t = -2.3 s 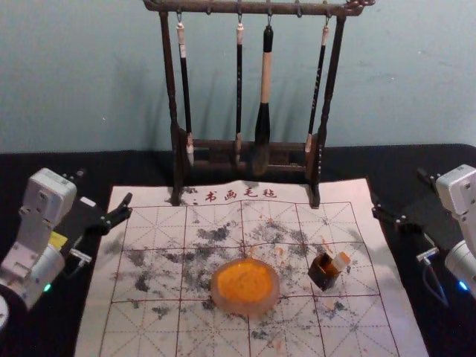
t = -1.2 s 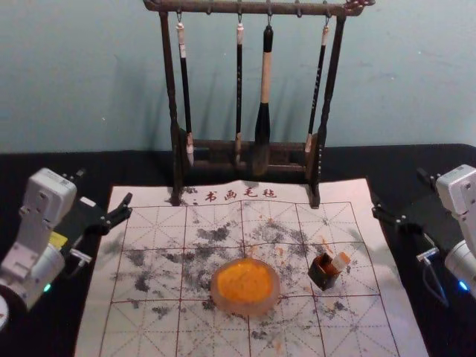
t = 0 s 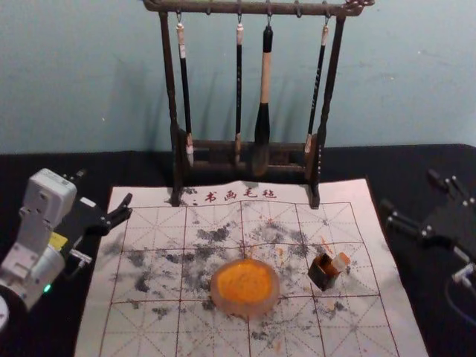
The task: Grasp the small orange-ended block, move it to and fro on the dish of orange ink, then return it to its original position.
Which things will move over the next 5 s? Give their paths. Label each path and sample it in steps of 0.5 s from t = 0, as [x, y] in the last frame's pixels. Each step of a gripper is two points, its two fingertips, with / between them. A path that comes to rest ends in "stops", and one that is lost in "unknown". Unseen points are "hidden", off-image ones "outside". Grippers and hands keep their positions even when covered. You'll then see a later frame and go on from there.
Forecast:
robot's right gripper: [385, 200]/[428, 172] [367, 244]/[405, 213] [352, 257]/[389, 229] [344, 264]/[379, 238] [339, 266]/[374, 240] [335, 267]/[369, 241] [331, 269]/[365, 243] [332, 268]/[365, 242] [333, 266]/[363, 243] [340, 260]/[356, 248] [348, 257]/[352, 254]

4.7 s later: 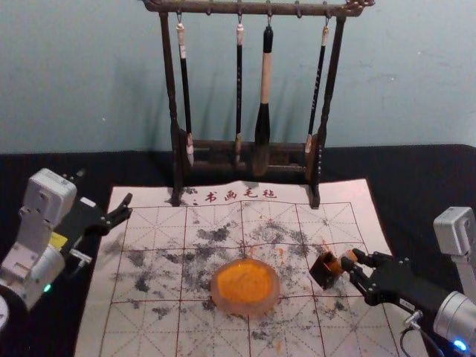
orange-ended ink block: [341, 263] [342, 263] [343, 261] [344, 252] [344, 238] [329, 229] [306, 247] [284, 266] [267, 278] [261, 281] [255, 284]
robot's right gripper: [344, 258]/[353, 251] [348, 257]/[352, 254] [348, 257]/[352, 253] [351, 247]/[355, 243] [355, 229]/[360, 225] [333, 221]/[337, 216] [300, 233]/[304, 228] [281, 259]/[284, 253] [272, 274]/[275, 268] [265, 278]/[268, 272] [259, 277]/[261, 271]

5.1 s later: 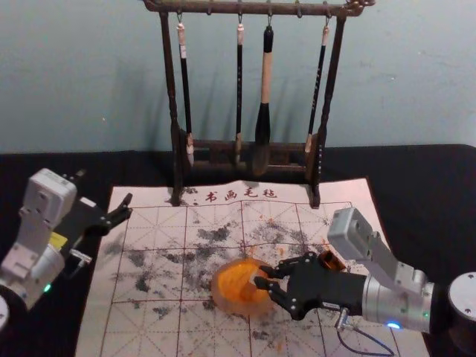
orange-ended ink block: [254, 285] [256, 274] [259, 263] [257, 270] [255, 278] [254, 272] [261, 268] [264, 271] [255, 271] [253, 272] [262, 273]
robot's right gripper: [257, 277]/[260, 270] [255, 266]/[258, 260] [266, 257]/[269, 252] [270, 268]/[273, 262] [263, 276]/[265, 270] [256, 265]/[259, 259] [267, 260]/[269, 254] [272, 272]/[275, 266] [261, 275]/[263, 268] [260, 262]/[262, 256] [270, 263]/[273, 257]

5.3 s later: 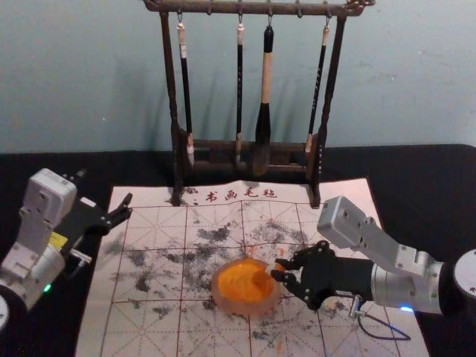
orange-ended ink block: [268, 273] [263, 282] [254, 275] [265, 263] [292, 237] [334, 222] [338, 235] [342, 247] [345, 257] [342, 262] [338, 266]
robot's right gripper: [274, 270]/[276, 264] [269, 278]/[271, 272] [261, 271]/[263, 265] [270, 259]/[273, 253] [300, 233]/[303, 228] [343, 222]/[347, 216] [355, 234]/[359, 229] [354, 249]/[358, 243] [352, 255]/[355, 250] [349, 260]/[352, 255] [343, 264]/[346, 259]

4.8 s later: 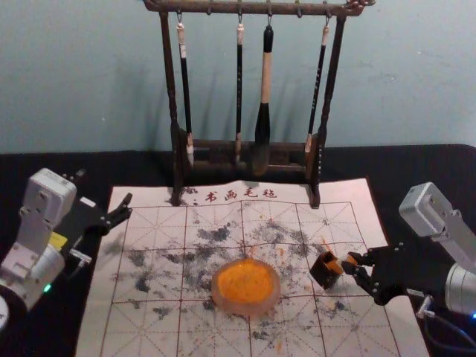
robot's right gripper: [345, 262]/[348, 257] [341, 266]/[344, 261] [340, 266]/[343, 261] [340, 266]/[343, 261] [336, 269]/[344, 256] [330, 279]/[350, 247] [332, 254]/[361, 218] [369, 212]/[411, 185] [385, 226]/[430, 203] stops

